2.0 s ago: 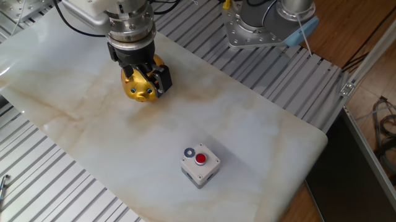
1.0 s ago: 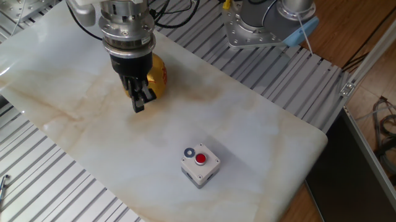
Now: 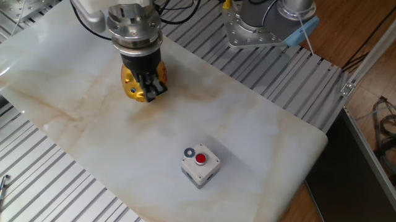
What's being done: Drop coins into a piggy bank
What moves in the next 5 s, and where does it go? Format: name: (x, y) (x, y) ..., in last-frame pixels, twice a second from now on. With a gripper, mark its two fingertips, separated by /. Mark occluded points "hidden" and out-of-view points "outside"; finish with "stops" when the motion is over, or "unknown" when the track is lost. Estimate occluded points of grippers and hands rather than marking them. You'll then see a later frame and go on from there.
gripper: (151, 97)/(150, 97) (156, 94)/(156, 94) (160, 106)/(160, 106) (169, 120)/(169, 120) (172, 129)/(172, 128) (174, 129)/(174, 129) (173, 128)/(173, 127) (173, 127)/(172, 127) (172, 126)/(172, 126) (175, 123)/(175, 123) (185, 130)/(181, 126)

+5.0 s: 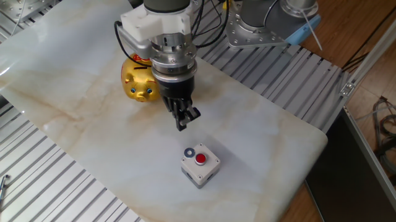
gripper: (184, 129)/(180, 125) (188, 137)/(179, 130) (189, 143)/(175, 133) (189, 144)/(174, 134) (188, 145)/(174, 136) (187, 144)/(173, 135) (188, 143)/(177, 137) (189, 148)/(180, 142) (189, 151)/(181, 145) stops

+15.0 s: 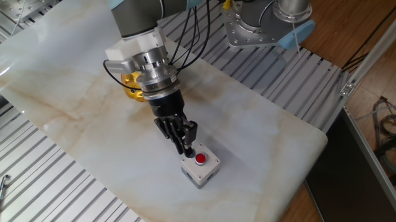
silver washer coin: (190, 153) (190, 153) (190, 153) (191, 155) (191, 155) (188, 152) (185, 142) (174, 124) (160, 101) (140, 73) (137, 68)
gripper: (190, 154)/(182, 152) (190, 155)/(182, 152) (189, 156)/(184, 154) (185, 153)/(185, 153) (184, 153)/(183, 153) (182, 149)/(182, 149) (183, 143)/(183, 143) (170, 123)/(170, 123) (154, 97)/(154, 97) (138, 74)/(137, 73) (134, 68)/(134, 68)

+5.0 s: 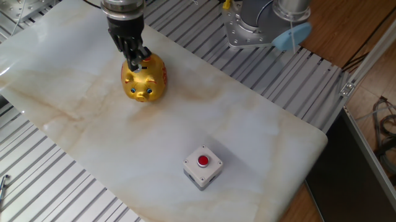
gripper: (134, 68)/(134, 68) (134, 67)/(134, 67) (137, 64)/(137, 64) (139, 62)/(138, 62) (134, 64)/(134, 64) stops

